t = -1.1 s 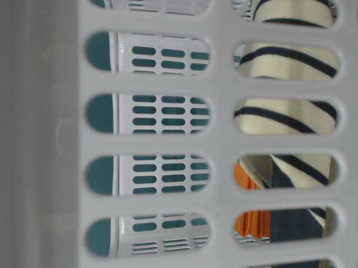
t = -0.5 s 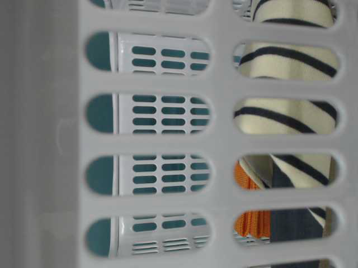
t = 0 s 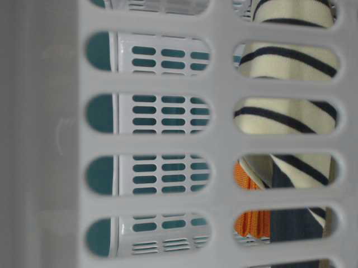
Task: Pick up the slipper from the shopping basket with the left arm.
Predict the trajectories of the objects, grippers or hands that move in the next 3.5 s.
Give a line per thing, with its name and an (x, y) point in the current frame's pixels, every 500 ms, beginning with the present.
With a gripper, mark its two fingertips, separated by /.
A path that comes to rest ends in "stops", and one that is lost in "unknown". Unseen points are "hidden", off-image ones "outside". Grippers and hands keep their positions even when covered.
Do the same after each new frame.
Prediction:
black and white gripper: outside (122, 137)/(117, 130) (202, 115)/(193, 97) (289, 110)/(282, 94) (307, 116)/(302, 100) outside outside outside

